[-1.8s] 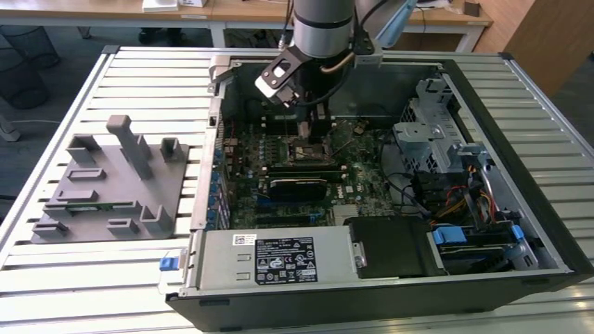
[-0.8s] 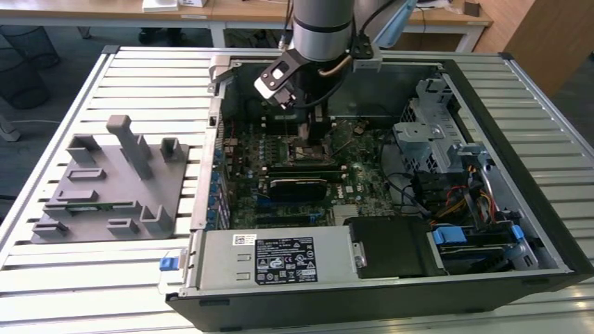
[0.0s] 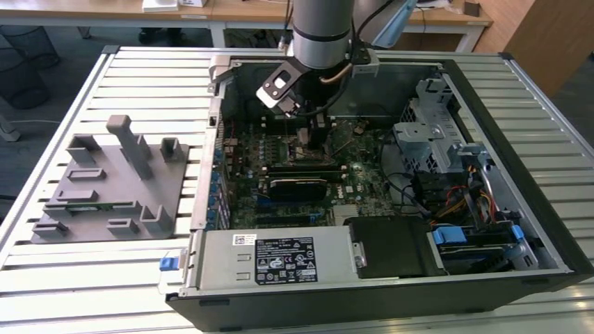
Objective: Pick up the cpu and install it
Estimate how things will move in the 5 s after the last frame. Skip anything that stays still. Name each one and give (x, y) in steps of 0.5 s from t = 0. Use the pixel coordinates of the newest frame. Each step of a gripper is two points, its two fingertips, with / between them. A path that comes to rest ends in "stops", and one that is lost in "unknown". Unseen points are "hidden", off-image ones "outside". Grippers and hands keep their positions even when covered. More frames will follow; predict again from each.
square silver CPU: (310, 135) (310, 137) (310, 139) (309, 141) (309, 142) (309, 144) stops
gripper: (313, 157)/(309, 140) (312, 158)/(309, 141) (312, 160)/(309, 143) (311, 163)/(308, 145) (311, 165)/(308, 147) (310, 166)/(307, 149) stops

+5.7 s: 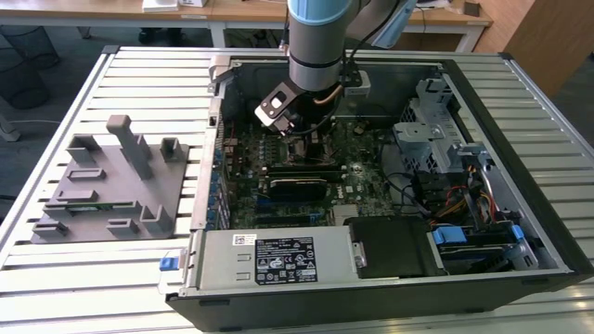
gripper: (309, 170)/(307, 150) (309, 169)/(307, 149) (310, 166)/(307, 146) (309, 162)/(307, 149) (308, 156)/(308, 152) (308, 154)/(308, 153) stops

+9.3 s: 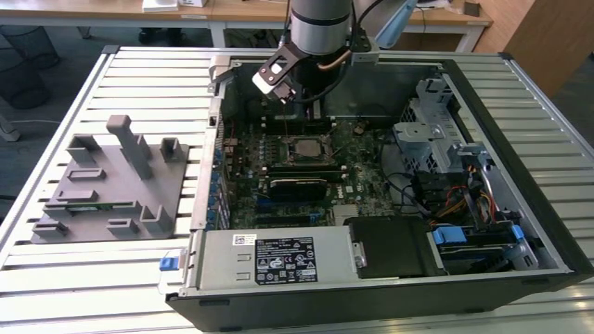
gripper: (309, 141)/(309, 140) (309, 138)/(309, 138) (309, 136)/(309, 136) (311, 135)/(311, 135) (320, 135)/(320, 135) (327, 134)/(327, 134) (333, 134)/(333, 134) (337, 134)/(337, 134) (343, 134)/(342, 134) (349, 134)/(349, 133) (354, 133)/(354, 133)

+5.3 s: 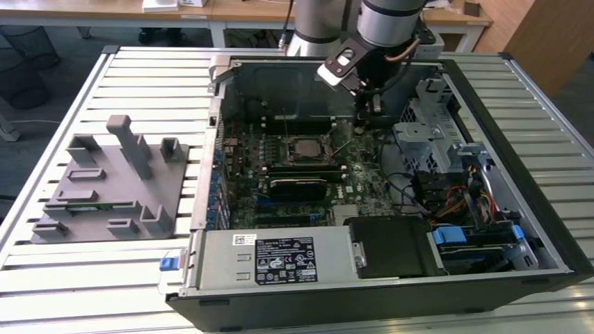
metal CPU socket retention plate: (340, 138) (340, 138) (340, 138) (340, 138) (339, 138) (337, 137) (335, 136) (333, 135) (331, 135) stops
gripper: (358, 133)/(358, 133) (359, 134)/(359, 134) (359, 136)/(359, 135) (359, 138)/(359, 137) (358, 139)/(358, 138) (353, 139)/(353, 139) (349, 139)/(349, 139) (345, 139)/(345, 139) (344, 140)/(344, 139) (341, 140)/(340, 140) (336, 140)/(336, 140)

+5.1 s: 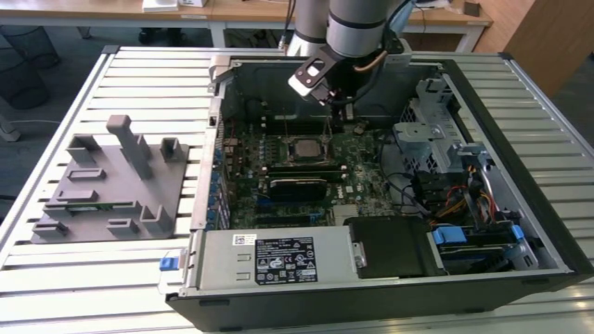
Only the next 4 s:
metal CPU socket retention plate: (326, 135) (321, 138) (316, 141) (312, 144) (309, 146) stops
gripper: (335, 140)/(335, 140) (330, 141)/(330, 140) (320, 142)/(320, 142) (311, 145)/(311, 144) (306, 148)/(306, 148) (299, 151)/(299, 150) (297, 153)/(296, 153) (294, 155)/(294, 155) (292, 156)/(292, 156)

